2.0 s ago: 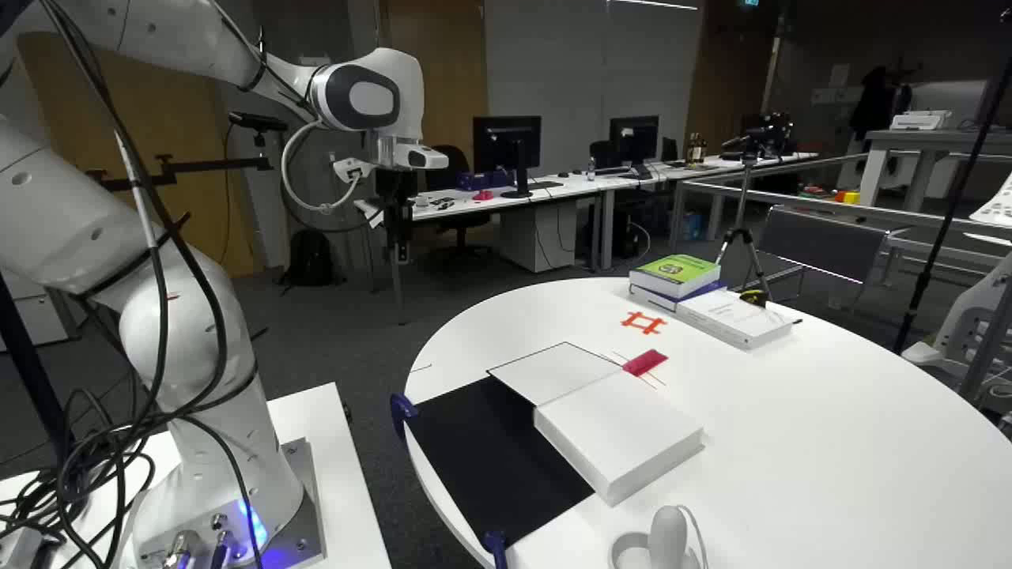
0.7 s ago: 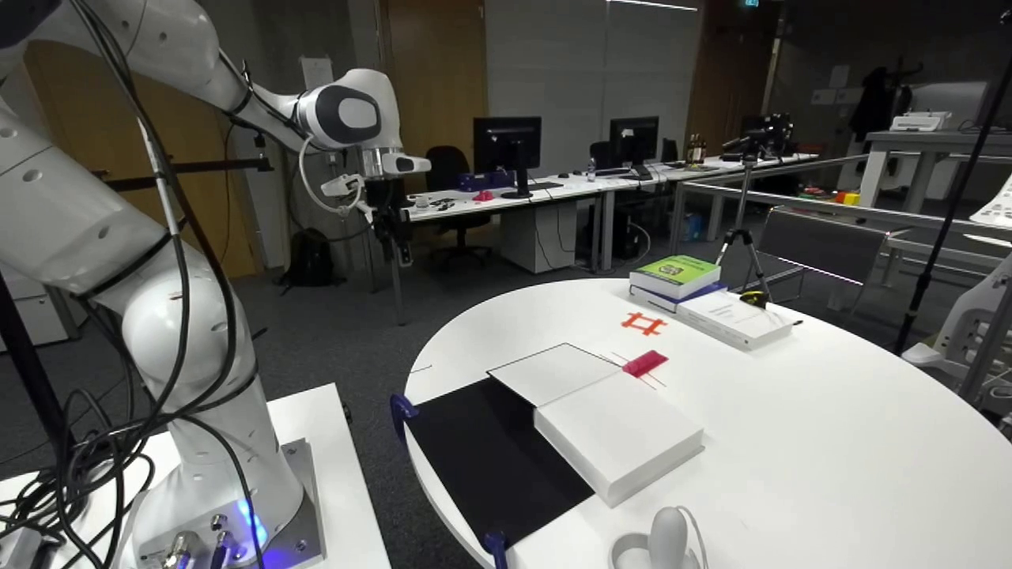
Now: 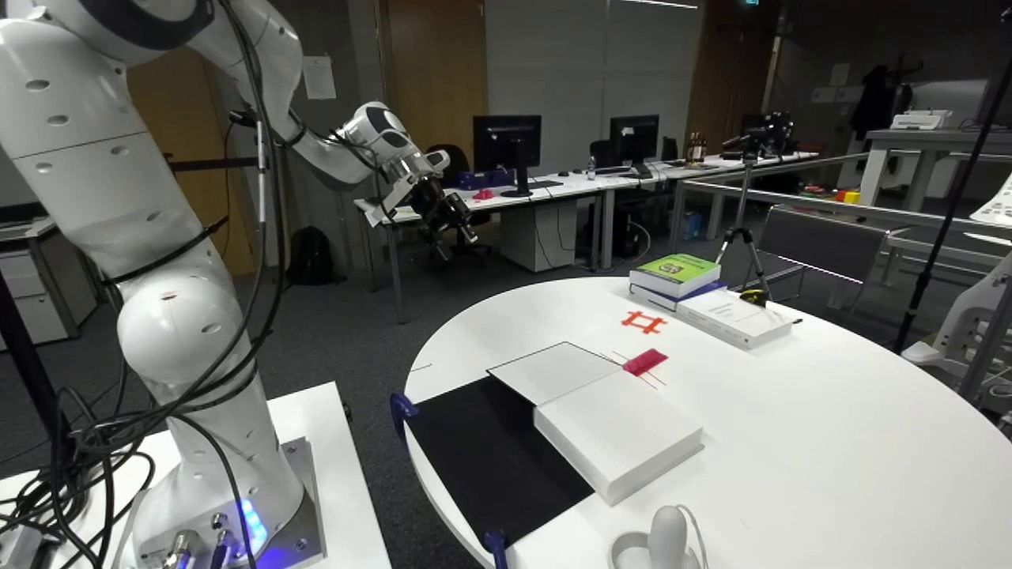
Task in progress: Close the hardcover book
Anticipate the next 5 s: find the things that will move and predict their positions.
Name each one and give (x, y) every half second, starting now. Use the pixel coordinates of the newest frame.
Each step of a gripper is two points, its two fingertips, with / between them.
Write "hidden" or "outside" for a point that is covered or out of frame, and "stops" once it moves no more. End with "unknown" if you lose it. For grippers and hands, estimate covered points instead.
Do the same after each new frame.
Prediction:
gripper: (474, 241)/(451, 257) (509, 259)/(487, 264) (521, 271)/(503, 276) (509, 285)/(497, 294) (509, 287)/(497, 297) (513, 320)/(502, 330) (519, 324)/(509, 334) (523, 326)/(514, 337) (529, 329)/(521, 340) (530, 336)/(521, 346) (530, 340)/(518, 348)

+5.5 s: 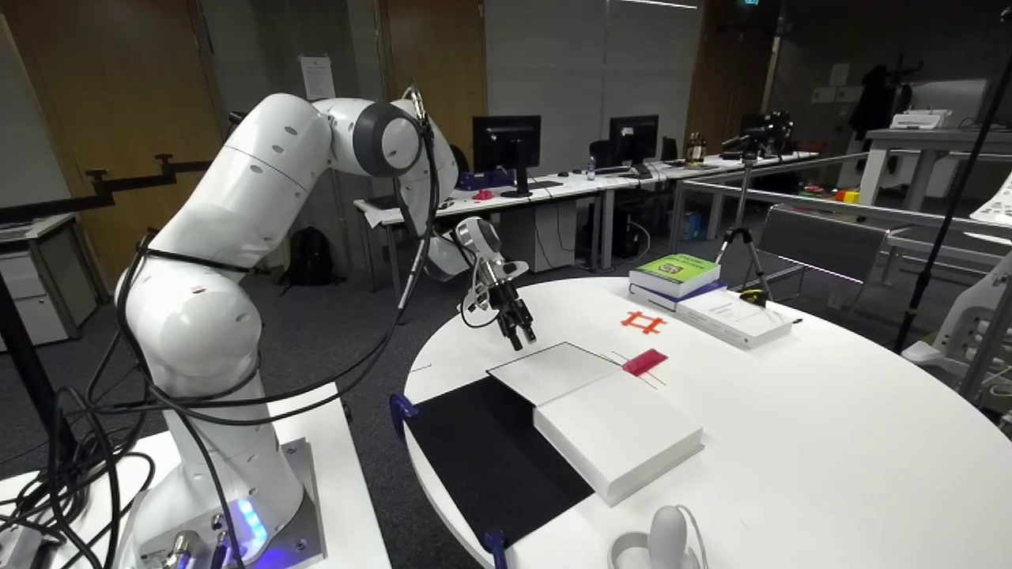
gripper: (534, 342)/(520, 348) (540, 344)/(526, 351) (543, 350)/(529, 357) (543, 354)/(529, 361) (538, 352)/(524, 359) (540, 350)/(526, 358) (546, 349)/(533, 358) (550, 346)/(537, 357) (550, 320)/(540, 335) (545, 293)/(537, 310) (550, 293)/(542, 308)

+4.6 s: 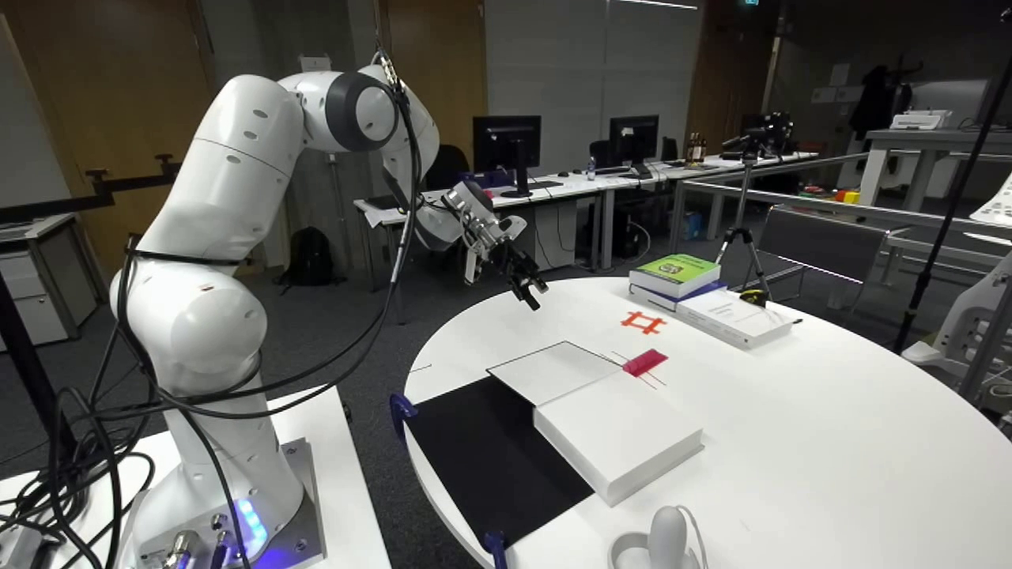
dark blue hardcover book with white pages: (596, 416) (596, 416) (596, 416) (596, 416) (596, 416) (596, 416) (596, 416) (595, 410) (594, 404) (593, 400) (595, 395)
gripper: (546, 291)/(538, 307) (548, 296)/(539, 310) (534, 321)/(523, 330) (534, 341)/(523, 347) (537, 350)/(524, 354) (539, 354)/(526, 358) (545, 352)/(532, 357) (552, 342)/(540, 352) (560, 320)/(548, 334) (563, 305)/(552, 319) (580, 298)/(570, 311)

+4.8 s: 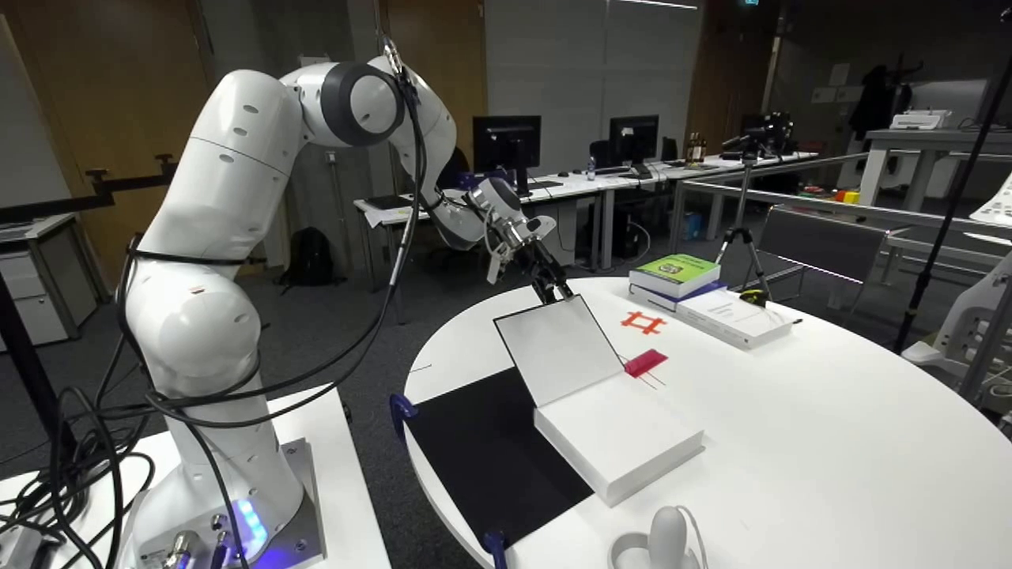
dark blue hardcover book with white pages: (595, 397) (596, 393) (598, 392) (601, 392) (606, 397) (611, 412) (617, 427) (620, 435) stops
gripper: (572, 299)/(562, 313) (588, 298)/(578, 310) (593, 295)/(584, 305) (602, 294)/(591, 303) (614, 314)/(600, 321) (624, 319)/(609, 325) (618, 320)/(600, 319) (621, 300)/(598, 295) (615, 255)/(591, 251) (588, 223)/(564, 219) (576, 223)/(552, 218)

